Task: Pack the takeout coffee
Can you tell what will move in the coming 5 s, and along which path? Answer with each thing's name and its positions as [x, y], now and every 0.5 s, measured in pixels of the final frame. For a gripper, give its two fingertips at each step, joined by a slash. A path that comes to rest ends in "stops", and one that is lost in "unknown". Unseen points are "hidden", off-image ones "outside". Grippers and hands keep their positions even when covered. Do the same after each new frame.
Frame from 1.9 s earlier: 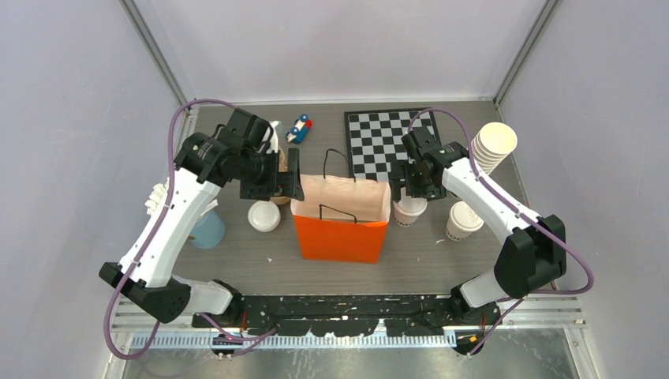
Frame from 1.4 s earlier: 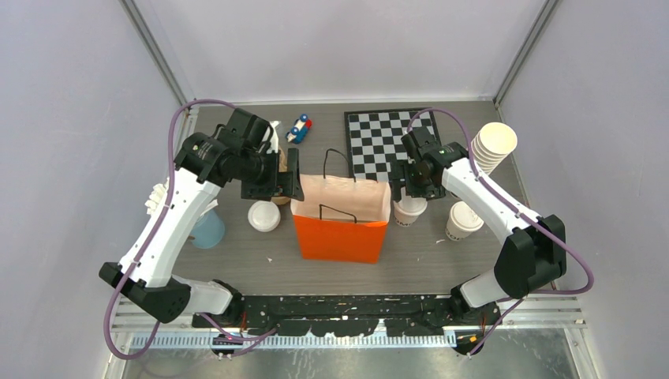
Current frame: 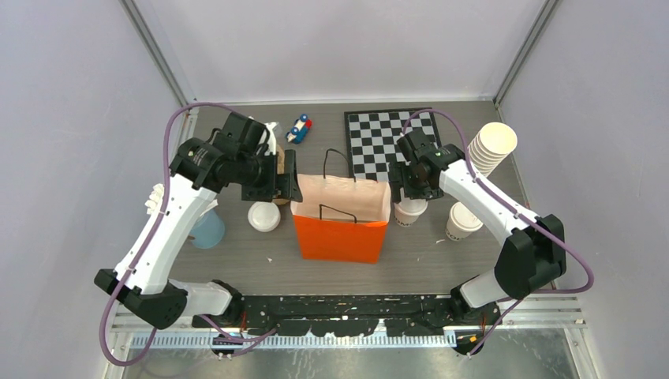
orange paper bag: [341, 218] [341, 218] [341, 218] [350, 219] [359, 221] [368, 222] stops
lidded white coffee cup: [410, 209] [415, 188] [420, 167] [410, 178] [400, 191] [389, 203] [372, 207] [362, 208] hidden hidden hidden
robot's left gripper: [273, 199]/[301, 198] [276, 198]/[303, 196] [280, 195]/[304, 193] [298, 189]/[303, 189] [326, 187]/[328, 187] [319, 187]/[334, 184] [308, 184]/[325, 182] [310, 184]/[325, 183] [326, 183]/[334, 182] [316, 187]/[334, 185] [314, 196]/[330, 194]
robot's right gripper: [399, 202]/[426, 199] [403, 200]/[431, 197] [418, 162]/[450, 161] [415, 171]/[444, 168] [409, 184]/[432, 177] [400, 204]/[422, 193] [374, 204]/[395, 184] [361, 219]/[376, 191] [358, 224]/[370, 195] [363, 228]/[375, 198] [366, 229]/[377, 199]

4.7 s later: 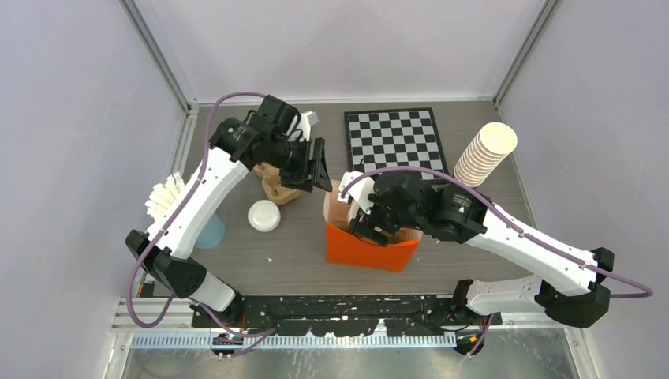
orange paper bag: [371, 224] [373, 223] [376, 216] [379, 221] [379, 226] [380, 225] [380, 224] [383, 217] [385, 217] [386, 223] [389, 223]
robot's left gripper: [313, 190]/[331, 188] [322, 195]/[327, 195] [334, 178]/[335, 178] [321, 184]/[333, 185] [311, 212]/[329, 208] [321, 215]/[340, 210] [322, 216]/[340, 211] [336, 205]/[336, 205] [341, 200]/[342, 200] [326, 210]/[341, 216] [330, 219]/[349, 225]
robot's right gripper: [365, 229]/[377, 200] [365, 228]/[376, 199] [377, 227]/[387, 197] [380, 233]/[391, 204] [369, 235]/[382, 208] [366, 233]/[381, 207] [364, 233]/[379, 207] [374, 231]/[388, 204] [379, 236]/[391, 207] [375, 238]/[387, 211] [372, 238]/[385, 211]

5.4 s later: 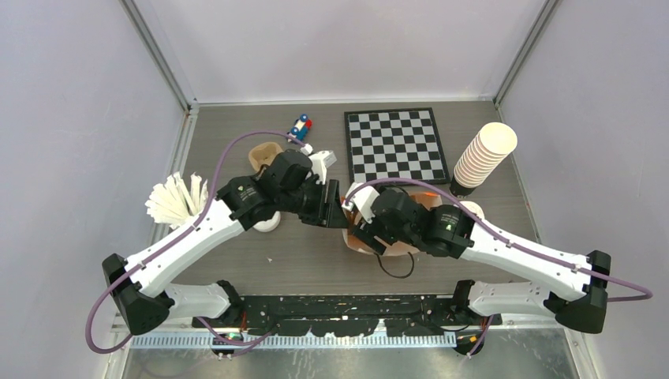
orange paper bag: [390, 223] [382, 222] [381, 209] [377, 210] [376, 210] [375, 208] stops
robot's left gripper: [336, 221]/[348, 224] [339, 211]/[339, 212] [341, 200]/[342, 201] [326, 200]/[337, 208] [321, 212]/[335, 219] [329, 216]/[331, 216] [333, 218]/[333, 218] stops
robot's right gripper: [368, 236]/[383, 210] [386, 239]/[401, 213] [385, 230]/[399, 203] [379, 230]/[393, 204] [374, 231]/[387, 204] [376, 228]/[387, 200] [383, 223]/[389, 195] [392, 212]/[396, 184] [386, 208]/[388, 181] stops

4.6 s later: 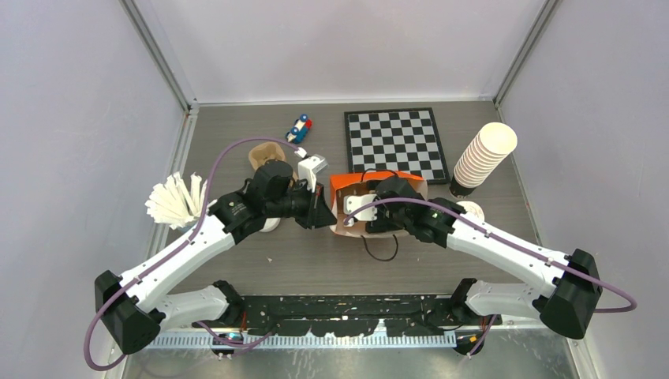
robot's right gripper: [387, 211]/[388, 184] [385, 208]/[386, 180] [382, 212]/[382, 184] [378, 213]/[376, 186] [379, 212]/[378, 185] [385, 225]/[382, 197] [379, 225]/[375, 198] [378, 220]/[375, 194] [382, 217]/[380, 191] [389, 218]/[387, 191] [389, 217]/[386, 191]

